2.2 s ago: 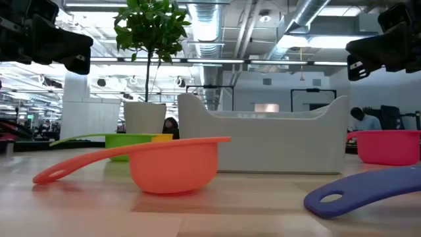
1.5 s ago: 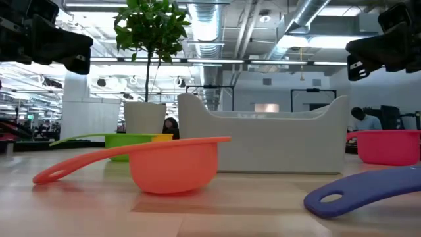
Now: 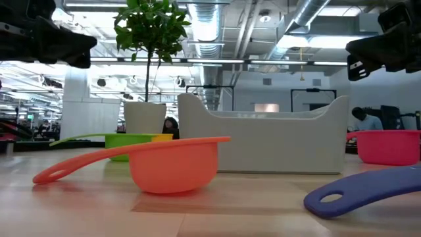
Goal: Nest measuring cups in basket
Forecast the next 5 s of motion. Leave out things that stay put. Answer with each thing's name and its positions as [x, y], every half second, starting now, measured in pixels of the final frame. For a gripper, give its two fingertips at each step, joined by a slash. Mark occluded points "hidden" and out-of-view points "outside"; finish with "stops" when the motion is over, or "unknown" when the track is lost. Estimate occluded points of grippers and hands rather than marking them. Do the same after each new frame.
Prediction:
robot's left gripper: [95, 44]/[95, 44] [97, 46]/[97, 46] [102, 45]/[102, 45] [100, 8]/[100, 8] [106, 0]/[106, 0] [169, 6]/[169, 6] [181, 33]/[181, 33] [164, 43]/[164, 43] [163, 45]/[163, 45] [152, 61]/[152, 61] [151, 62]/[151, 62]
robot's right gripper: [350, 48]/[346, 50] [350, 45]/[346, 47] [346, 44]/[343, 46] [348, 35]/[345, 38] outside/[351, 2] [335, 21]/[333, 23] [335, 35]/[335, 36] [326, 88]/[326, 89] [343, 92]/[343, 93] [335, 108]/[335, 108] [353, 131]/[353, 130]

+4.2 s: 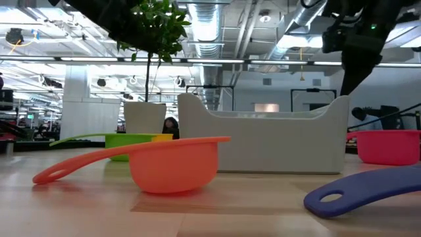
robot's left gripper: [158, 53]/[158, 53] [152, 61]/[152, 61] [151, 62]/[151, 62] [151, 63]/[151, 63] [151, 63]/[151, 63] [176, 42]/[176, 42] [261, 55]/[261, 55] [310, 68]/[310, 68] [338, 48]/[345, 43] [339, 53]/[346, 46] [325, 65]/[331, 59]
robot's right gripper: [339, 97]/[340, 97] [338, 117]/[338, 117] [365, 134]/[365, 133] [345, 113]/[346, 113] [349, 122]/[349, 122] [349, 104]/[349, 104] [353, 76]/[354, 76] [392, 72]/[392, 73] [401, 74]/[400, 75] [384, 99]/[384, 99] [381, 119]/[381, 119]

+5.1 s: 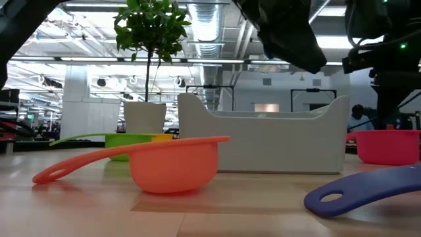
robot's left gripper: [319, 70]/[324, 65] [319, 71]/[323, 65] [319, 71]/[323, 65] [310, 77]/[315, 70] [313, 75]/[318, 69] [333, 57]/[340, 51] [341, 80]/[348, 77] [337, 79]/[345, 75] [300, 92]/[305, 92] [291, 119]/[296, 120] [285, 133]/[289, 136]
robot's right gripper: [381, 121]/[381, 121] [387, 133]/[387, 132] [374, 145]/[374, 145] [360, 130]/[360, 129] [393, 61]/[392, 61] outside outside outside [406, 75]/[405, 75] outside/[420, 55] outside/[420, 53]

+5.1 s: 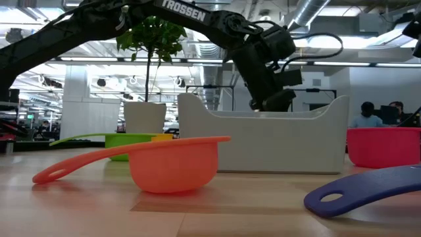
robot's left gripper: [285, 134]/[289, 136] [283, 137]/[288, 139] [285, 136]/[290, 138] [287, 134]/[291, 137] [284, 134]/[290, 137] [283, 136]/[287, 138] [282, 136]/[286, 138] [283, 136]/[286, 138] [280, 150]/[281, 151] [287, 136]/[287, 136] [293, 119]/[293, 119]
robot's right gripper: outside outside outside outside outside outside outside outside outside outside [418, 47]/[417, 48]

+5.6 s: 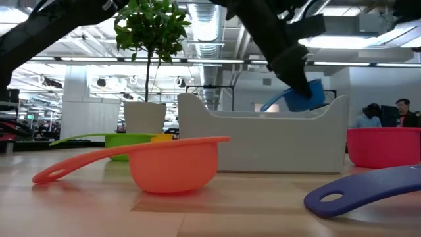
light blue measuring cup: [299, 96] [340, 73] [359, 70] [364, 78] [369, 85] [371, 93] [372, 103] [372, 105] [372, 105] [376, 118] [380, 131]
robot's left gripper: [310, 96]/[310, 96] [348, 75]/[348, 75] [371, 71]/[371, 71] [400, 50]/[400, 50] [387, 82]/[387, 82] [388, 98]/[388, 98] [387, 100]/[388, 100] [386, 100]/[387, 100] [389, 97]/[391, 97] [383, 96]/[392, 97] [312, 56]/[315, 57]
robot's right gripper: [400, 10]/[400, 11] [401, 7]/[399, 9] [402, 5]/[399, 8] [405, 6]/[404, 8] [410, 3]/[407, 6] [410, 2]/[408, 5] [413, 3]/[411, 5] [415, 0]/[412, 4] outside/[416, 3] outside/[417, 3] outside

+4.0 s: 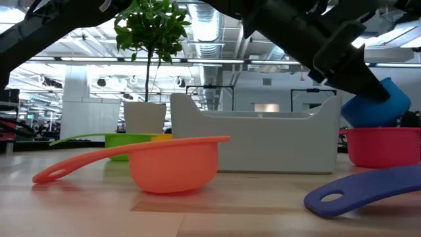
light blue measuring cup: [372, 105] [376, 118] [380, 131] [382, 138] [382, 138] [382, 138] [382, 138] [382, 138] [382, 138] [381, 139] [378, 140]
robot's left gripper: [389, 97]/[391, 97] [383, 96]/[392, 97] [312, 56]/[315, 57] [206, 70]/[204, 70] [118, 73]/[115, 74] [152, 49]/[151, 49] [152, 87]/[151, 87] [170, 83]/[170, 83] [169, 83]/[169, 83] stops
robot's right gripper: outside/[416, 3] outside/[417, 3] outside outside [338, 54]/[338, 54] [399, 75]/[397, 76] [378, 111]/[378, 111] [396, 128]/[395, 128] [368, 145]/[367, 145] [331, 141]/[330, 141] [318, 88]/[317, 88]

